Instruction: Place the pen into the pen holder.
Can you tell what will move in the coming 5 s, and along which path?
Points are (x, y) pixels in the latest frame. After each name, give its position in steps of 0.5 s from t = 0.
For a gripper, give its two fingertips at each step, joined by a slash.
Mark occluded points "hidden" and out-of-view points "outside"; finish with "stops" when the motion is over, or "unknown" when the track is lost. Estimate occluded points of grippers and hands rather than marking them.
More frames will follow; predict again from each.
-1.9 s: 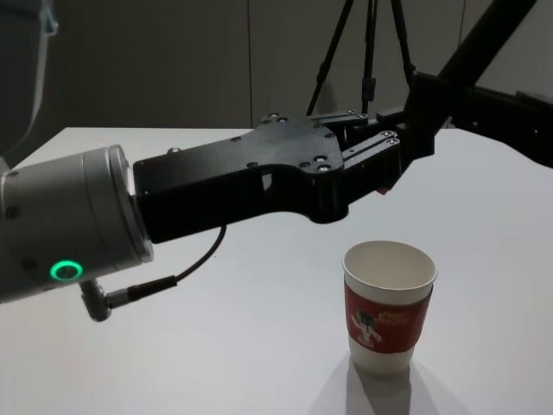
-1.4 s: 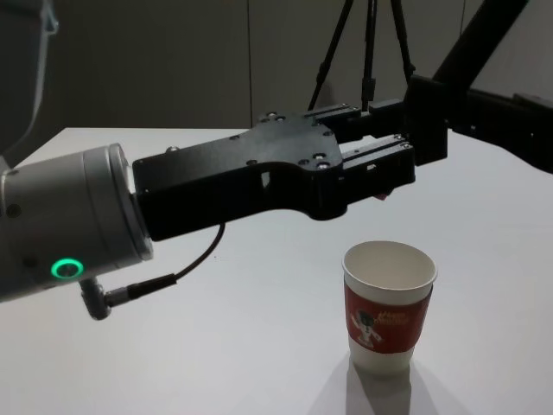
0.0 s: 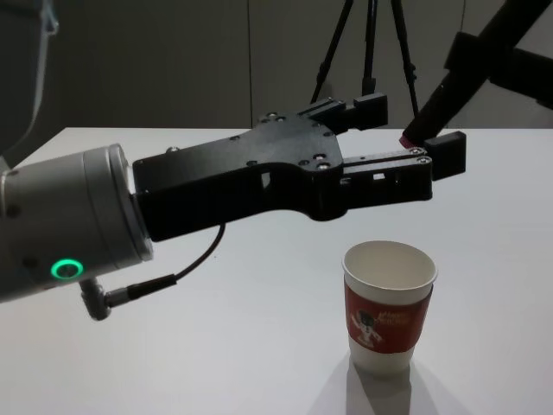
black marker with pink ends: (485, 51) (491, 47) (498, 44) (493, 46) (474, 58) (452, 80) (439, 104) (431, 127) (423, 149) (414, 166) (414, 180)
right gripper: (456, 52)/(480, 54) (460, 52)/(483, 53) (464, 53)/(486, 52) (456, 65)/(477, 61) (436, 87)/(457, 81) (416, 109)/(438, 103) (407, 131)/(430, 124) (405, 152)/(428, 144) (402, 172)/(424, 164) (394, 190)/(417, 181) (392, 205)/(415, 196)

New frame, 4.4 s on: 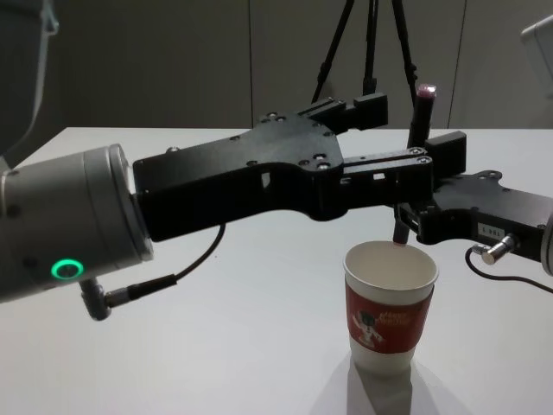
black marker with pink ends: (414, 163) (414, 178) (413, 188) (389, 243) (369, 286) stops
left gripper: (378, 109)/(457, 151) (378, 109)/(457, 151) (378, 109)/(457, 151) (378, 109)/(457, 151) (378, 109)/(457, 151) (373, 111)/(451, 153) (346, 119)/(419, 161) (298, 132)/(367, 171) (220, 147)/(286, 182) (144, 151)/(212, 185) (68, 150)/(140, 184)
right gripper: (395, 186)/(417, 177) (392, 204)/(416, 195) (391, 210)/(415, 201) (378, 215)/(424, 189) (369, 219)/(432, 178) (376, 217)/(440, 176) (399, 213)/(463, 176) (442, 204)/(506, 168) (505, 187)/(551, 151) (536, 177)/(551, 143) (538, 177)/(551, 143)

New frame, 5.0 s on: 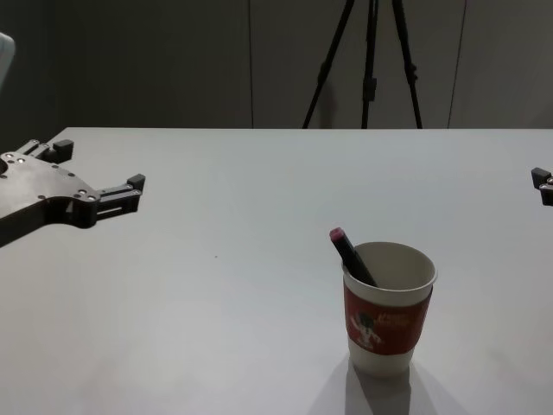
left gripper: (68, 150)/(140, 184) (52, 148)/(126, 182) stops

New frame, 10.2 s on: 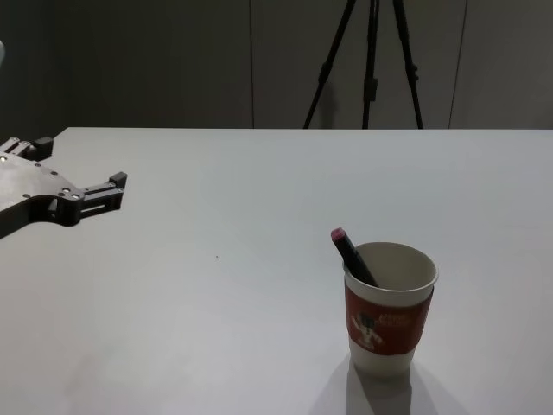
black marker with blue ends: hidden hidden hidden (551, 308) (548, 259) (517, 217) (476, 195) (446, 179) (420, 174) (401, 176) (380, 182)
right gripper: outside outside outside outside (547, 262)/(550, 251) (512, 221)/(529, 210) (471, 199)/(488, 187) (443, 183)/(459, 171) (417, 179)/(434, 166) (399, 182)/(415, 169) (378, 189)/(393, 176)

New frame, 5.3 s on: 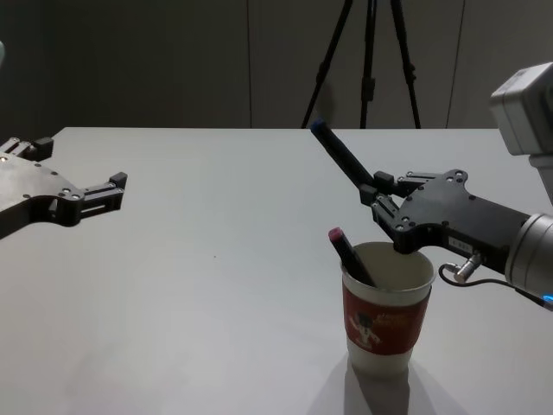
black marker with blue ends: (367, 186) (358, 188) (358, 217) (361, 259) (366, 265) stops
right gripper: (365, 193)/(380, 180) (357, 196)/(372, 182) (353, 199)/(372, 182) (345, 204)/(380, 175) (339, 211)/(392, 168) (356, 208)/(411, 166) (373, 205)/(429, 163) (423, 195)/(483, 154) (476, 185)/(534, 146) (510, 181)/(545, 144) (537, 177)/(551, 143)

